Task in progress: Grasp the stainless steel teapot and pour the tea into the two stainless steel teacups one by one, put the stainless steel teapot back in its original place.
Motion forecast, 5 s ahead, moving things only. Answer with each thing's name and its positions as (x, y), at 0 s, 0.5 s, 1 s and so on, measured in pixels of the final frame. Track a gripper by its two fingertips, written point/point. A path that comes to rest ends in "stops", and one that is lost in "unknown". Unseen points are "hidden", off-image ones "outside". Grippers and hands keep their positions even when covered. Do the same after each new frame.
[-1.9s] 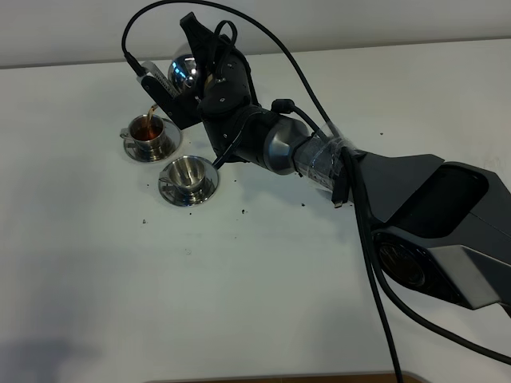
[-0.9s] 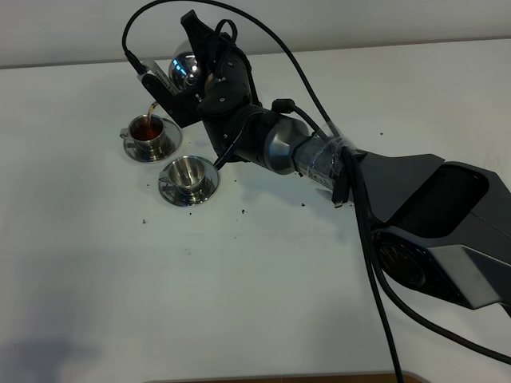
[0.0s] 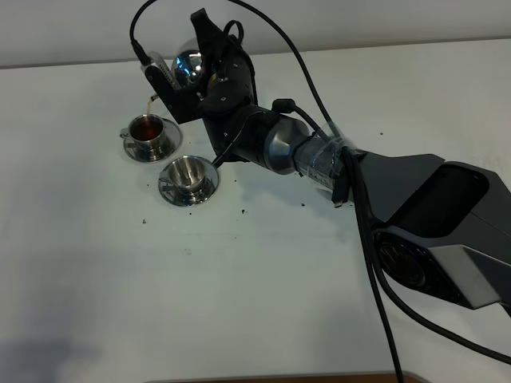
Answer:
stainless steel teapot: (196, 74) (196, 78) (200, 91) (189, 97) (186, 104) (205, 113) (219, 124) (220, 97) (234, 101) (238, 128) (235, 143)
black robot gripper: (225, 73)/(229, 64) (224, 77)/(228, 68) (229, 91)/(233, 82) (222, 103)/(226, 94) (221, 114)/(224, 104) (239, 123)/(243, 114) (253, 134)/(257, 124) (254, 110)/(258, 100) (271, 117)/(276, 108) (276, 146)/(282, 137) (271, 157)/(275, 148)

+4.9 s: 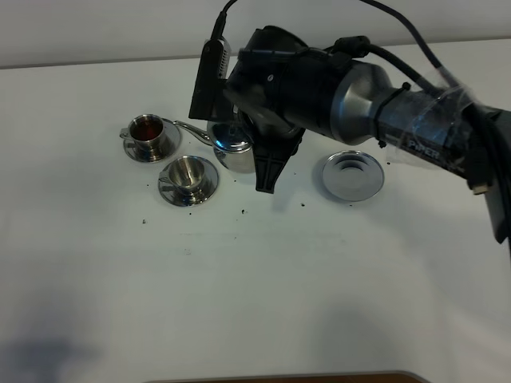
stainless steel teapot: (235, 143) (236, 146) (237, 149) (238, 150) (238, 146) (236, 143) (233, 136) (233, 132) (235, 131) stops
black robot gripper: (271, 157)/(275, 148) (271, 157)/(275, 148) (271, 156)/(274, 147) (270, 153)/(273, 143) (268, 144)/(270, 135) (265, 134)/(266, 125) (259, 123)/(260, 113) (256, 116)/(258, 107) (258, 114)/(260, 105) (258, 111)/(260, 102) (258, 109)/(260, 99)

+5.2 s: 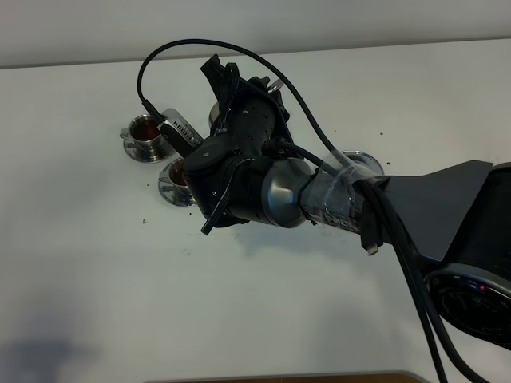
stainless steel teapot: (236, 127) (236, 127) (235, 128) (234, 128) (234, 128) (235, 141) (233, 164) (229, 194) (223, 194) (253, 156) (315, 139)
black robot gripper: (259, 109)/(260, 99) (259, 109)/(260, 99) (257, 109)/(259, 100) (256, 109)/(258, 100) (257, 111)/(259, 101) (263, 134)/(265, 124) (266, 165)/(269, 155) (265, 203)/(270, 193) (261, 208)/(267, 199) (294, 173)/(300, 163) (353, 160)/(359, 151)

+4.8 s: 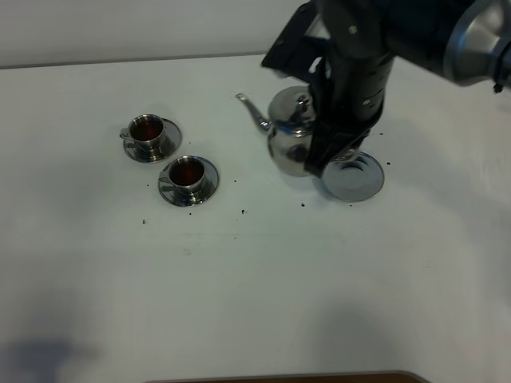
stainless steel teapot: (297, 131) (342, 151) (353, 151) (353, 154) (354, 157) stops
black robot gripper: (338, 152)/(344, 143) (376, 172)/(382, 163) (382, 172)/(388, 163) (383, 176)/(389, 167) (384, 180)/(390, 171) (386, 184)/(394, 174) (393, 189)/(410, 176) (409, 201)/(433, 186) (462, 238)/(483, 224) (491, 259)/(509, 245) outside

